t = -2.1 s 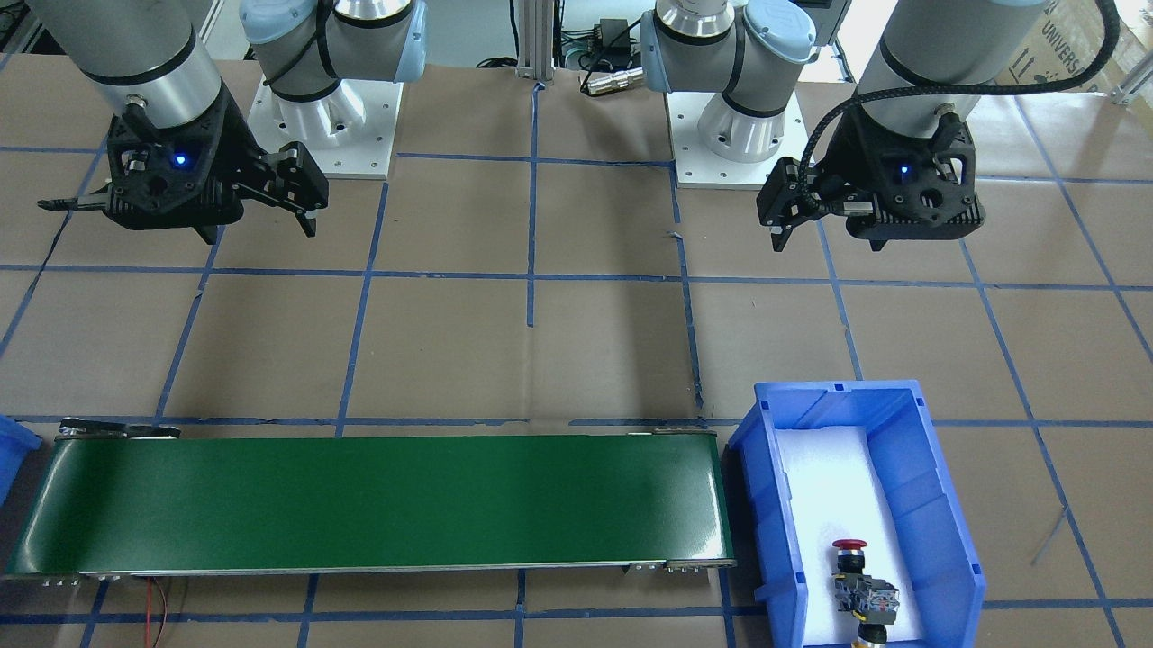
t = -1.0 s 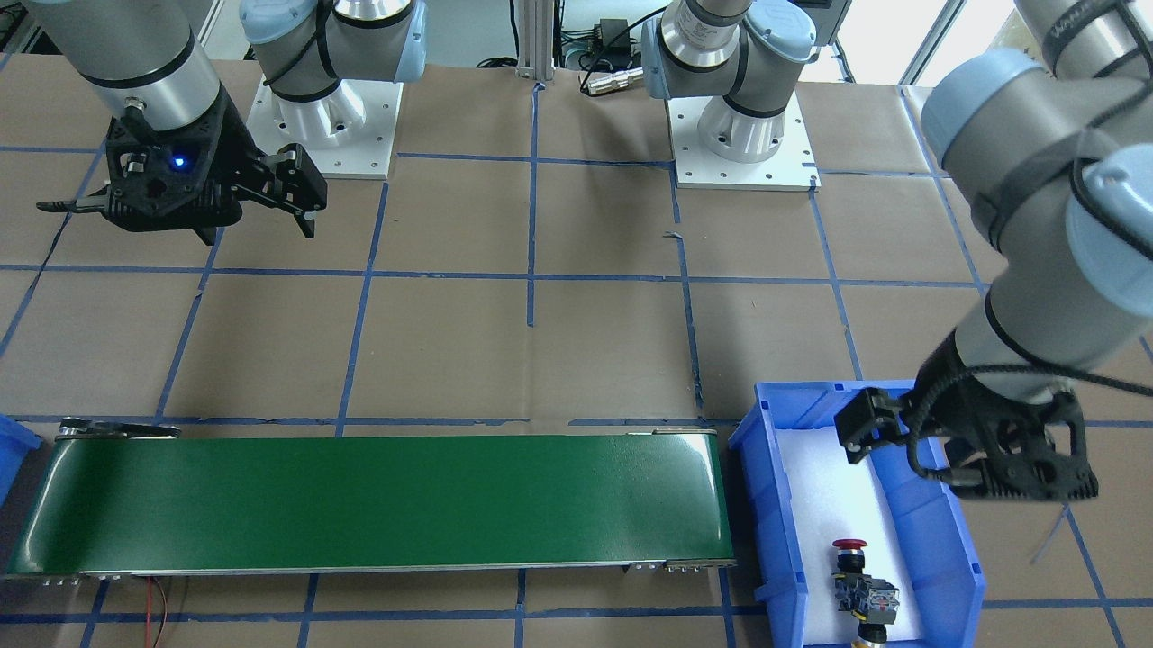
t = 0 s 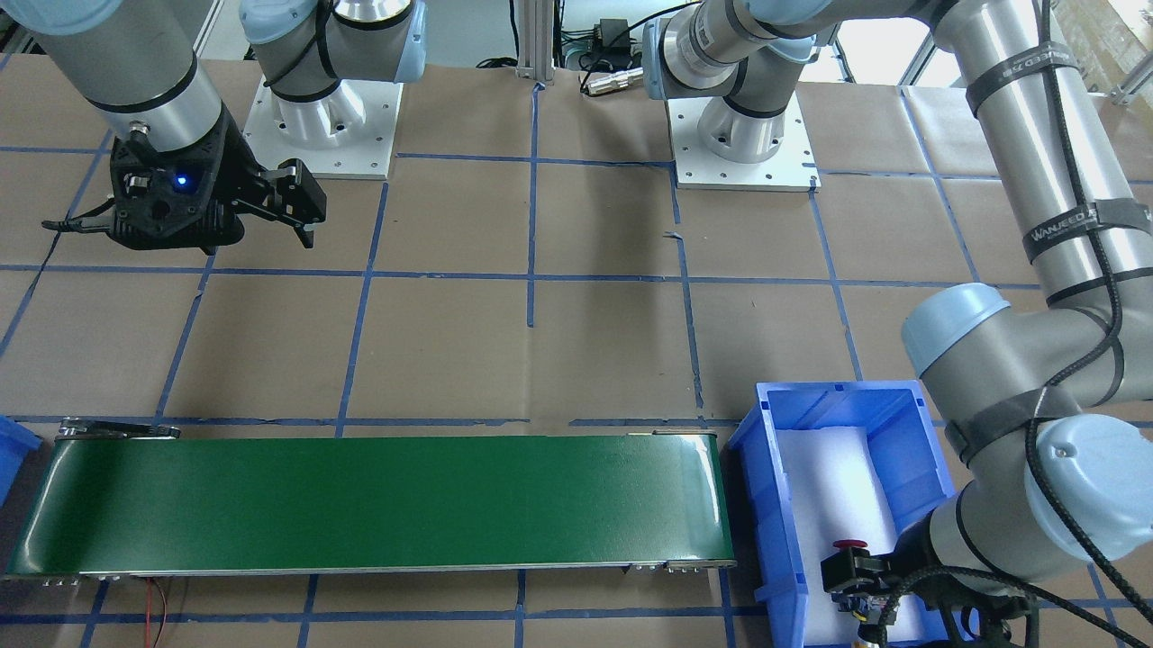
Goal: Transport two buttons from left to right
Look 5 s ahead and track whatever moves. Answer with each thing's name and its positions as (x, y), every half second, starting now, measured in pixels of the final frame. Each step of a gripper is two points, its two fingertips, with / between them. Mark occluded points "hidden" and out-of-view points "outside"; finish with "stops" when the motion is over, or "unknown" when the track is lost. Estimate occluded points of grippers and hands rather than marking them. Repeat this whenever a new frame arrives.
yellow push button: (874, 617) (874, 617) (880, 617) (899, 614) (918, 612) (840, 568) (744, 533) (673, 522) (648, 523) (625, 524) (613, 523)
robot's left gripper: (924, 598)/(839, 590) (934, 604)/(853, 596) (913, 604)/(837, 596) (884, 601)/(840, 596) (922, 594)/(885, 590) (900, 539)/(858, 536) (735, 500)/(694, 500) (684, 497)/(648, 498) (656, 504)/(621, 505) (704, 512)/(624, 515) (850, 544)/(762, 546)
robot's right gripper: (308, 244)/(219, 250) (301, 255)/(210, 260) (289, 253)/(194, 257) (290, 252)/(196, 255) (291, 254)/(197, 257) (288, 256)/(194, 259) (292, 259)/(199, 262) (297, 260)/(206, 264) (302, 271)/(213, 275) (314, 296)/(229, 302) (299, 271)/(211, 276)

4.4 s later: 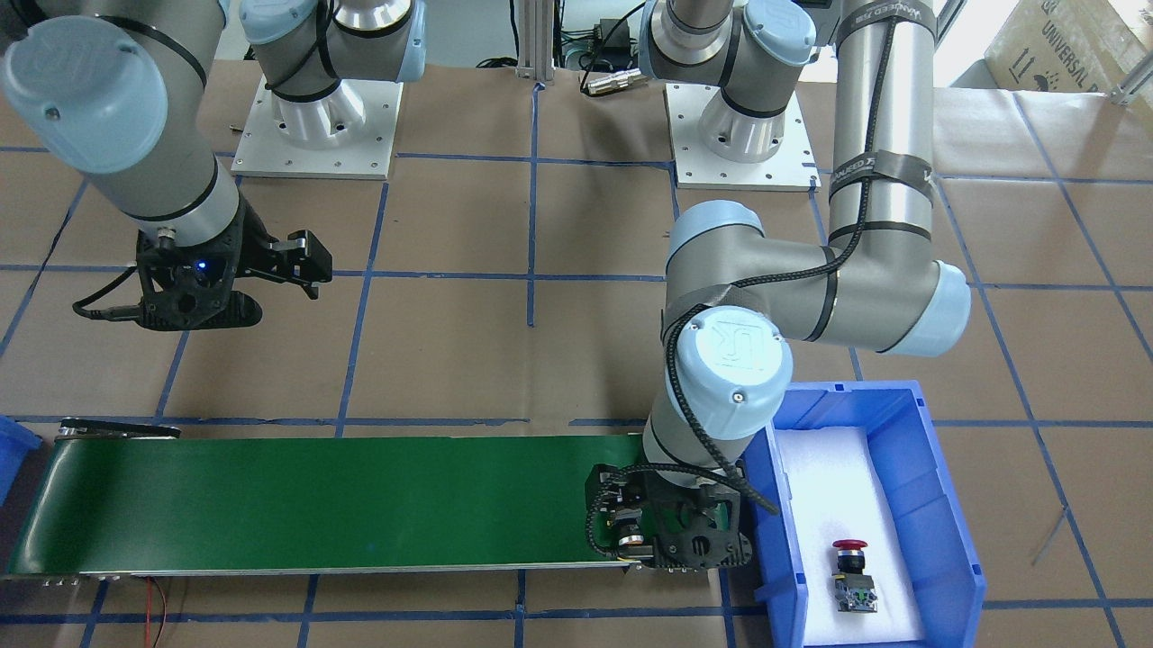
yellow push button: (627, 524) (615, 523) (604, 522) (592, 522) (580, 523) (567, 524) (555, 524) (543, 524) (531, 524) (519, 524) (507, 524)
red push button: (852, 576) (852, 576) (852, 576) (852, 576) (852, 576) (852, 576) (852, 576) (858, 550) (867, 510) (836, 483) (753, 471)
robot's left gripper: (689, 509)/(617, 511) (825, 539)/(737, 542) (909, 563)/(820, 557) (921, 582)/(834, 572) (934, 591)/(851, 579) (906, 592)/(830, 580) (885, 592)/(813, 581) (869, 598)/(834, 593) (892, 570)/(857, 566) (864, 492)/(825, 492) (770, 485)/(734, 489)
robot's right gripper: (313, 292)/(228, 297) (304, 282)/(217, 286) (297, 233)/(208, 236) (292, 212)/(201, 216) (291, 212)/(201, 216) (293, 212)/(202, 216) (287, 215)/(194, 218) (285, 237)/(192, 241) (279, 245)/(181, 248) (285, 242)/(185, 247) (288, 239)/(190, 245)

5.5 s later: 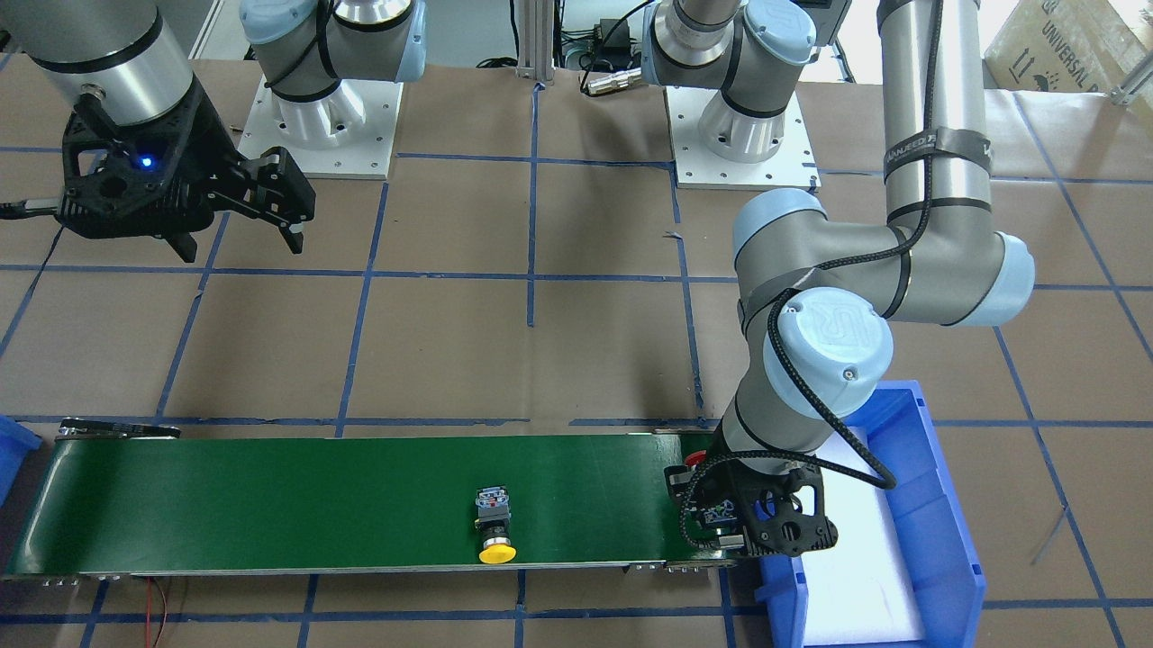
yellow push button: (494, 524) (482, 525) (470, 525) (459, 526) (447, 526) (435, 527) (424, 527) (414, 527) (379, 520) (275, 494) (170, 468)
red push button: (710, 491) (696, 500) (682, 509) (670, 513) (659, 513) (649, 513) (638, 513) (626, 513) (615, 513) (605, 513) (595, 513)
robot's left gripper: (729, 507)/(696, 510) (722, 518)/(685, 522) (766, 516)/(686, 524) (795, 456)/(707, 464) (821, 408)/(733, 416) (846, 413)/(758, 419) (858, 419)/(769, 419) (862, 381)/(772, 382) (857, 329)/(769, 334) (853, 340)/(767, 347) (865, 346)/(778, 354)
robot's right gripper: (297, 250)/(199, 258) (294, 305)/(194, 314) (344, 394)/(246, 402) (372, 473)/(280, 476) (409, 514)/(322, 515) (432, 520)/(349, 522) (441, 504)/(361, 508) (441, 504)/(366, 509) (419, 509)/(385, 511) (380, 507)/(345, 511) (210, 456)/(170, 464)

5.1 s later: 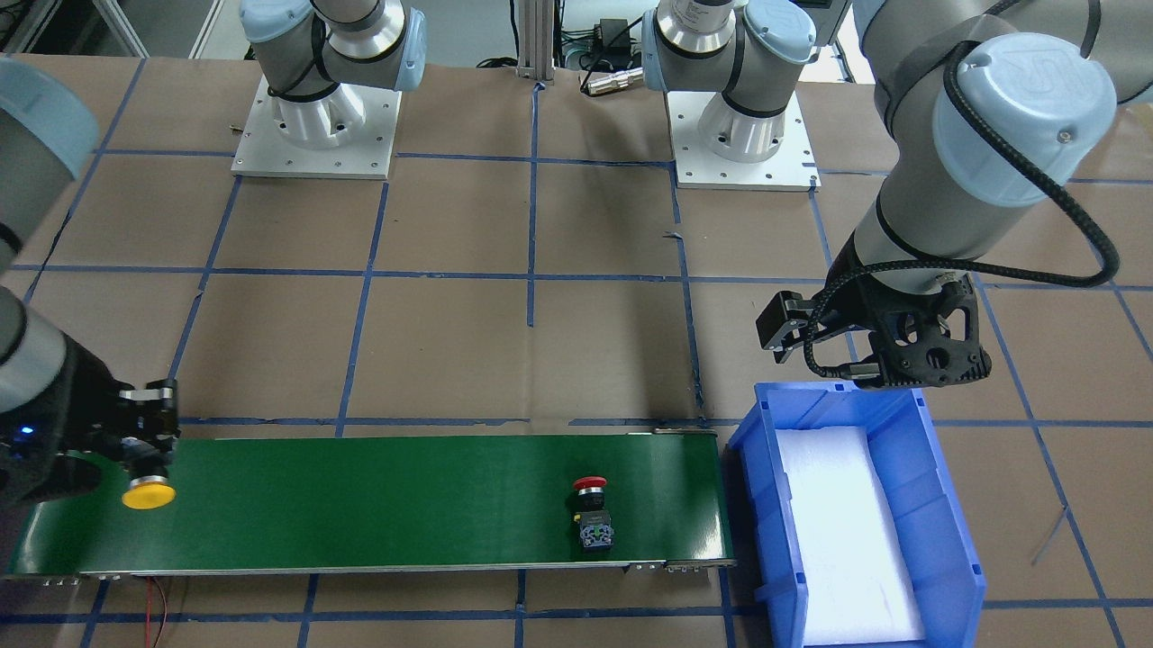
red push button: (593, 513) (582, 514) (571, 514) (560, 515) (548, 515) (537, 515) (526, 515) (515, 515) (504, 516) (492, 516) (482, 517)
robot's right gripper: (165, 443)/(123, 451) outside outside outside outside outside outside outside outside outside outside

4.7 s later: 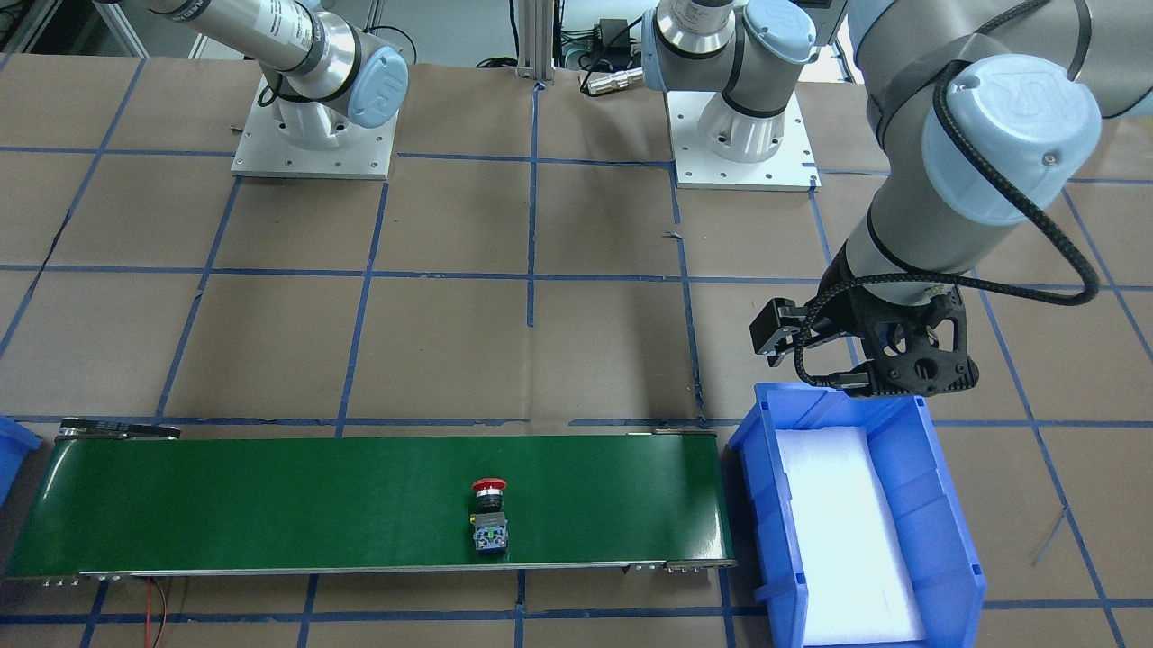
red push button: (488, 517) (478, 517) (467, 517) (455, 517) (443, 517) (431, 517) (419, 517) (407, 518) (396, 518) (384, 518) (374, 518)
robot's left gripper: (861, 350)/(774, 358) (861, 329)/(772, 336) (857, 332)/(768, 338) (862, 353)/(772, 359) (843, 354)/(754, 357) (836, 333)/(749, 340) (821, 325)/(733, 327) (828, 326)/(740, 328) stops
robot's right gripper: outside outside outside (27, 498)/outside (224, 481)/(163, 490) (308, 511)/(254, 516) (352, 536)/(304, 540) (389, 542)/(339, 547) (400, 555)/(352, 559) (407, 560)/(360, 564) (398, 558)/(351, 564)

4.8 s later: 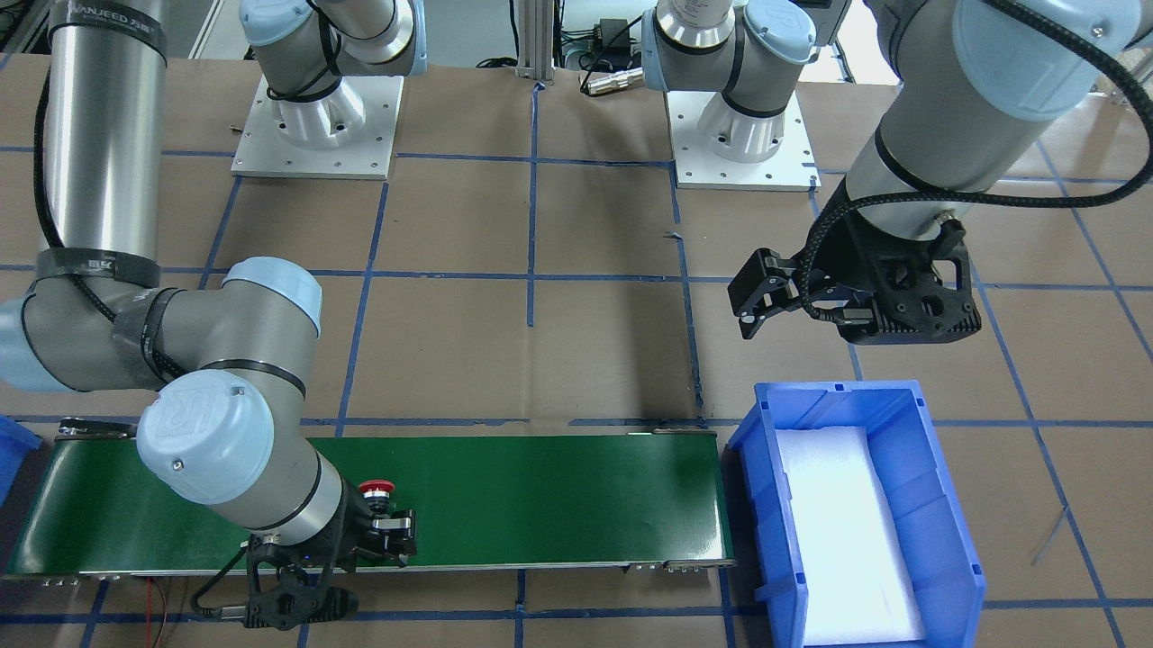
red push button: (377, 518) (369, 516) (362, 514) (290, 509) (157, 501) (65, 495) hidden hidden hidden hidden hidden
robot's right gripper: (403, 558)/(357, 563) (385, 558)/(336, 566) (372, 553)/(333, 559) (345, 545)/(311, 550) (206, 540)/(168, 547) (30, 532)/outside outside outside outside outside outside

